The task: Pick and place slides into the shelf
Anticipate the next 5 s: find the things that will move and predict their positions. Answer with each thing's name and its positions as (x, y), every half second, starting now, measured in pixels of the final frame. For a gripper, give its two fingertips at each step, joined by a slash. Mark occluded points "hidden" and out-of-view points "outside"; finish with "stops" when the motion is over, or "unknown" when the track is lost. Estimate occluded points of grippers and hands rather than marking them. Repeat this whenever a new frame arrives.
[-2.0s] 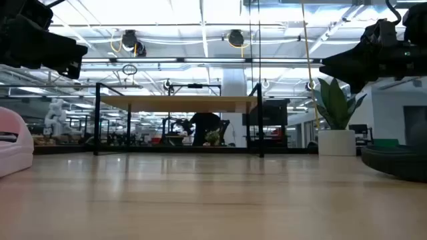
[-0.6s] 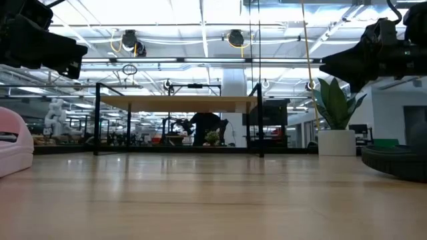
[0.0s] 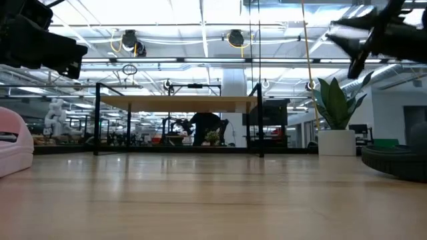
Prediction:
robot's left gripper: (85, 50)/(74, 45) (98, 37)/(91, 32) outside outside outside outside outside outside outside outside outside
robot's right gripper: (327, 32)/(322, 44) outside outside outside outside outside outside outside outside outside outside

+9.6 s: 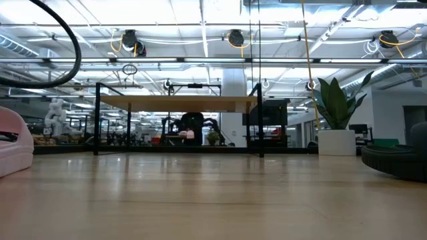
pink slide sandal: hidden hidden hidden hidden hidden hidden (109, 31) (168, 25) (153, 38) (142, 61) (141, 78)
robot's left gripper: outside outside outside outside outside outside (119, 14)/(119, 14) (175, 8)/(175, 8) (155, 34)/(155, 34) (157, 55)/(157, 55) (152, 73)/(152, 73)

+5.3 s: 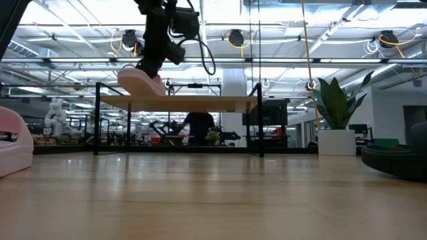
pink slide sandal: (141, 83) (139, 83) (137, 83) (135, 86) (130, 88) (126, 87) stops
robot's left gripper: (152, 78)/(152, 78) (148, 78)/(148, 78) (148, 80)/(148, 80) (148, 81)/(148, 81) (140, 88)/(140, 88) (139, 84)/(138, 85) (135, 90)/(134, 92) (137, 89)/(134, 94) (142, 80)/(138, 89) (139, 52)/(136, 58) (119, 30)/(118, 22)

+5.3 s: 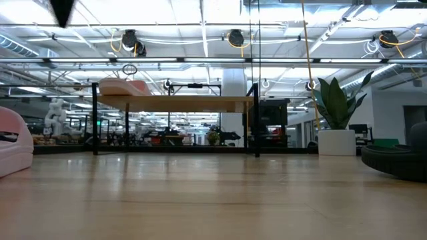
pink slide sandal: (11, 143) (11, 143) (11, 143) (11, 143) (13, 138) (50, 108) (178, 43) (178, 48) (179, 53) (179, 59) (181, 65)
robot's left gripper: (61, 29)/(56, 13) outside outside outside outside (23, 89)/(23, 89) (182, 47)/(182, 47) (183, 2)/(183, 2) (171, 36)/(171, 36) (178, 55)/(178, 55) (178, 59)/(178, 59)

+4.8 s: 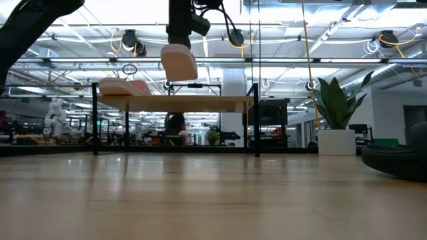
pink slide sandal: (179, 63) (183, 68) (189, 57) (171, 64) (168, 71) (164, 79) (162, 83) (159, 83) (158, 84) (158, 86) (157, 88)
robot's left gripper: (178, 57)/(178, 57) (182, 62)/(182, 62) (184, 52)/(184, 52) (170, 57)/(170, 57) (168, 67)/(168, 67) (166, 76)/(166, 76) (164, 78)/(164, 78) (163, 79)/(163, 79) (158, 90)/(158, 90) (160, 88)/(160, 89) (159, 83)/(159, 87)

